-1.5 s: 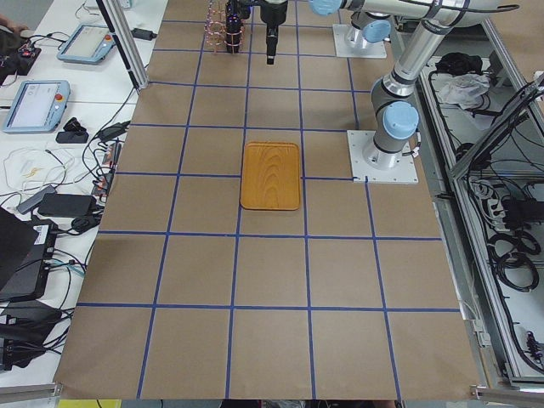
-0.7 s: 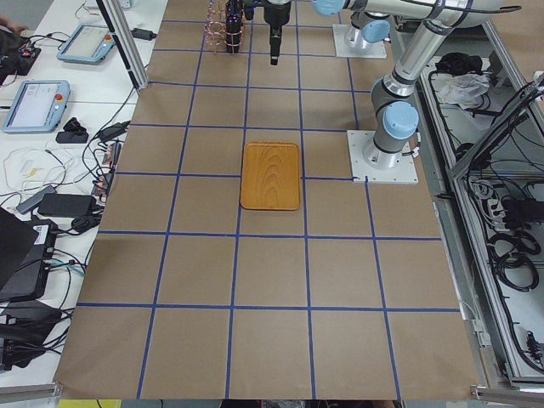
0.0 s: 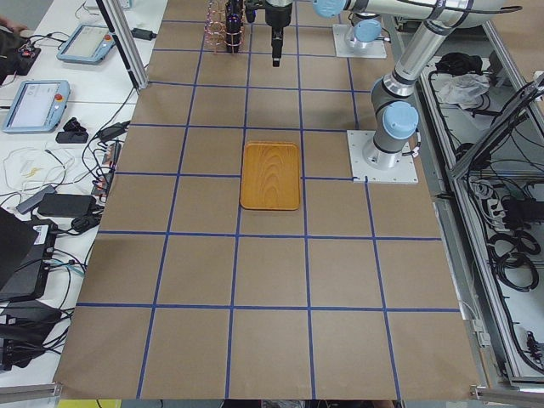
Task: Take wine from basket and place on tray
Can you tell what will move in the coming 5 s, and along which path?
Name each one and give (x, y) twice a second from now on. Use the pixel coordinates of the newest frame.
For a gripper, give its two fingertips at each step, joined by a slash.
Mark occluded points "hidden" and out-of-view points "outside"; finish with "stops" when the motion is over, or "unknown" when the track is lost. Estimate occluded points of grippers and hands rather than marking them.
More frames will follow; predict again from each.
dark wine bottle: (235, 24) (235, 20) (235, 17) (235, 13) (236, 6) (243, 16) (254, 39) (265, 62) (277, 78) (289, 94) (294, 101)
robot's left gripper: (276, 67)/(277, 50) (277, 67)/(277, 51) (280, 68)/(280, 52) (281, 67)/(281, 51) (280, 70)/(279, 54) (276, 73)/(275, 58) (280, 72)/(279, 56) (283, 73)/(281, 57) (280, 78)/(278, 62) (279, 84)/(277, 67) (278, 84)/(276, 67)
robot's right gripper: outside outside outside outside outside outside (265, 6)/(268, 1) (271, 36)/(274, 33) (289, 63)/(292, 59) (297, 74)/(300, 70) (296, 70)/(301, 62)

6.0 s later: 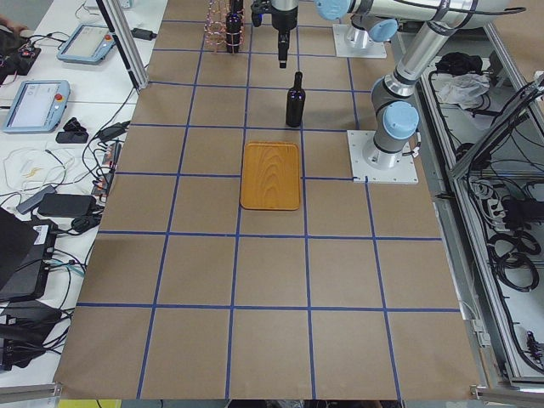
dark wine bottle: (295, 103) (295, 103) (295, 103) (295, 103) (295, 103) (295, 103) (295, 103) (294, 103) (293, 102) (284, 101) (278, 111)
robot's left gripper: (283, 69)/(284, 52) (295, 72)/(298, 56) (291, 80)/(294, 64) (292, 87)/(295, 72) (295, 88)/(298, 74) (300, 89)/(302, 76) (300, 88)/(302, 77) (302, 87)/(304, 80) (303, 86)/(304, 80) (297, 83)/(298, 78) (286, 92)/(288, 87)

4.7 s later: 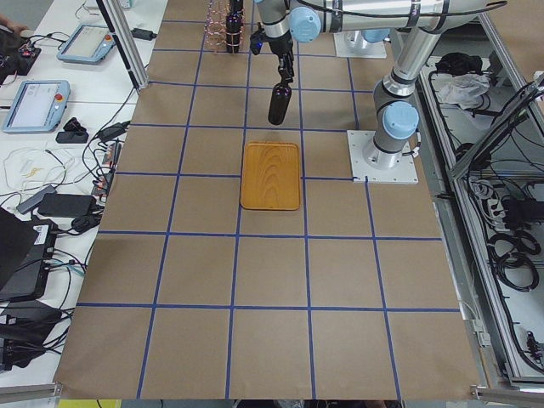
dark wine bottle: (280, 100) (276, 119) (271, 137) (268, 150) (268, 155) stops
robot's left gripper: (292, 83)/(293, 78) (285, 101)/(287, 95) (282, 121)/(284, 115) (272, 138)/(275, 131) (275, 140)/(278, 133) (276, 142)/(279, 135) (276, 141)/(279, 134) (273, 138)/(282, 119) (273, 106)/(274, 88) (264, 72)/(266, 56) (264, 63)/(267, 47)

